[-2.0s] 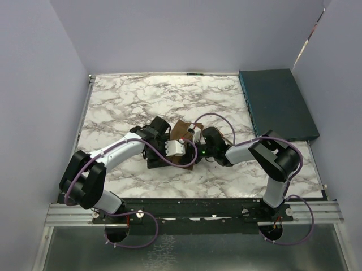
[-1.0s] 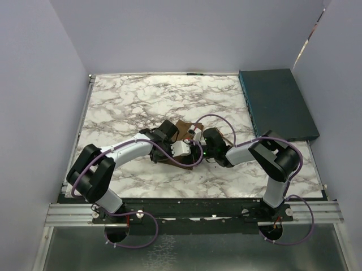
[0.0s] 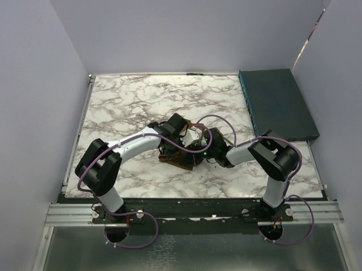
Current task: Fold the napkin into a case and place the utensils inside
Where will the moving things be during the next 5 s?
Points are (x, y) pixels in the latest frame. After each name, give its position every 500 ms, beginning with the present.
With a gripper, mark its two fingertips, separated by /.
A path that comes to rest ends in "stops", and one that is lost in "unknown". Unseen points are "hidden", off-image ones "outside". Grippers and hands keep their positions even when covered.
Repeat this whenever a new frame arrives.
robot's left gripper: (173, 156)/(174, 156) (175, 152)/(179, 160) (173, 160)/(180, 175) (173, 140)/(182, 158) (155, 129)/(167, 145) (151, 135)/(163, 150) (157, 141)/(168, 156) (160, 143)/(169, 160) (158, 140)/(167, 157) (157, 105)/(172, 121) (165, 129)/(175, 146)
robot's right gripper: (180, 163)/(181, 163) (180, 163)/(181, 163) (181, 164)/(182, 163) (180, 161)/(181, 160) (170, 150)/(170, 150) (178, 168)/(178, 168) (182, 167)/(182, 167) (193, 147)/(193, 147) (195, 141)/(195, 141) (198, 134)/(198, 133) (206, 140)/(206, 140)

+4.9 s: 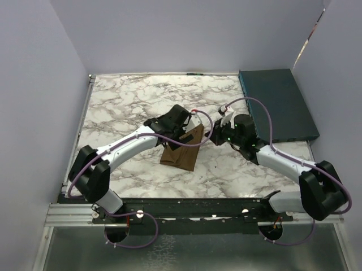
brown cloth napkin: (183, 146) (183, 146) (183, 146) (180, 145) (166, 150) stops
robot's left gripper: (164, 124)/(175, 141) (168, 134)/(179, 150) (171, 136)/(180, 150) (171, 133)/(173, 149) (161, 135)/(160, 151) (169, 115)/(174, 134) (158, 125)/(168, 140) (153, 131)/(163, 145) stops
robot's right gripper: (205, 134)/(205, 134) (198, 166)/(199, 163) (211, 151)/(214, 148) (205, 148)/(206, 147) (197, 155)/(205, 139) (192, 159)/(199, 138) (181, 177)/(180, 157) (170, 179)/(168, 166) (164, 174)/(164, 171) (161, 166)/(161, 166) (167, 179)/(164, 160)

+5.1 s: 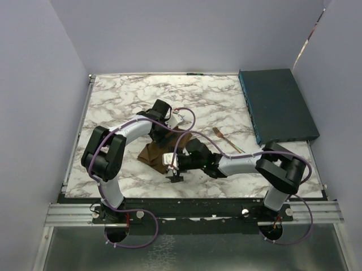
robot's left gripper: (153, 131)/(162, 145) (153, 131)/(162, 145) (154, 132)/(163, 145) (155, 133)/(164, 146) (156, 133)/(164, 146) (156, 133)/(164, 146) (157, 133)/(164, 146) (157, 132)/(165, 147) (158, 118)/(167, 135) (145, 141)/(149, 161) (153, 152)/(152, 172)
robot's right gripper: (166, 177)/(164, 156) (166, 156)/(173, 136) (174, 149)/(184, 128) (180, 174)/(182, 154) (168, 177)/(166, 159) (163, 175)/(162, 166) (164, 172)/(164, 166) (164, 167)/(164, 167) stops

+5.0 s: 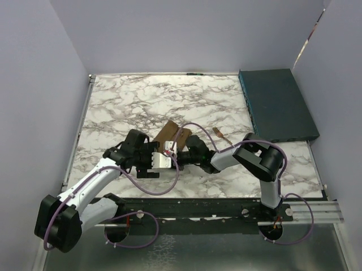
brown cloth napkin: (167, 144) (167, 144) (166, 144) (166, 144) (165, 143) (163, 142) (162, 142) (162, 142) (161, 143) (159, 146) (158, 146)
robot's left gripper: (153, 152)/(152, 172) (157, 158)/(154, 174) (157, 162)/(156, 166) (156, 164)/(156, 164) (153, 161)/(153, 162) (152, 161)/(152, 161) (152, 161)/(152, 161) (152, 161)/(152, 162) (148, 151)/(152, 165) (138, 135)/(147, 146) (128, 147)/(136, 153)
robot's right gripper: (163, 165)/(163, 165) (159, 165)/(159, 165) (160, 166)/(160, 166) (167, 170)/(166, 162) (168, 168)/(168, 158) (163, 167)/(164, 155) (159, 166)/(160, 156) (157, 160)/(157, 159) (159, 162)/(159, 162) (156, 166)/(156, 166) (153, 166)/(153, 166)

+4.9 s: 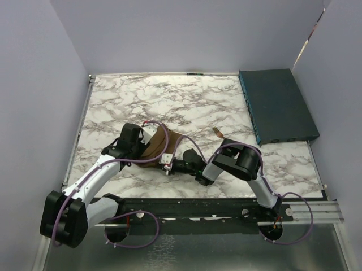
brown cloth napkin: (158, 146) (159, 146) (164, 146) (171, 148) (175, 146) stops
robot's left gripper: (129, 145)/(137, 151) (130, 155)/(132, 156) (137, 151)/(137, 151) (149, 146)/(149, 146) (153, 144)/(153, 144) stops
robot's right gripper: (153, 166)/(153, 166) (152, 165)/(152, 165) (152, 165)/(152, 165) (160, 161)/(160, 161) (163, 158)/(163, 158) (161, 155)/(161, 155) (159, 148)/(159, 148) (164, 155)/(164, 155) (162, 152)/(162, 152) (160, 153)/(160, 153) (157, 152)/(157, 152)

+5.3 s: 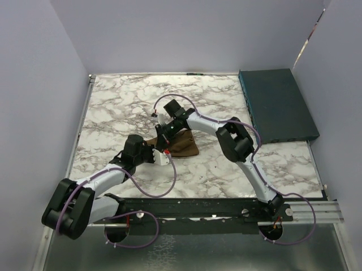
brown cloth napkin: (175, 145) (175, 147) (175, 147) (176, 147) (175, 146) (173, 145) (172, 148) (173, 155) stops
robot's left gripper: (154, 147)/(154, 147) (155, 149)/(155, 149) (155, 149)/(155, 149) (155, 148)/(155, 148) (153, 148)/(153, 148) (153, 148)/(153, 148) (151, 148)/(151, 148) (151, 151)/(151, 152) (152, 144)/(152, 153) (152, 152)/(151, 162) (156, 161)/(153, 168)
robot's right gripper: (156, 152)/(156, 152) (158, 151)/(160, 151) (174, 152)/(177, 151) (183, 155)/(188, 147) (175, 166)/(180, 151) (175, 154)/(176, 151) (171, 154)/(172, 153) (177, 163)/(177, 163) stops

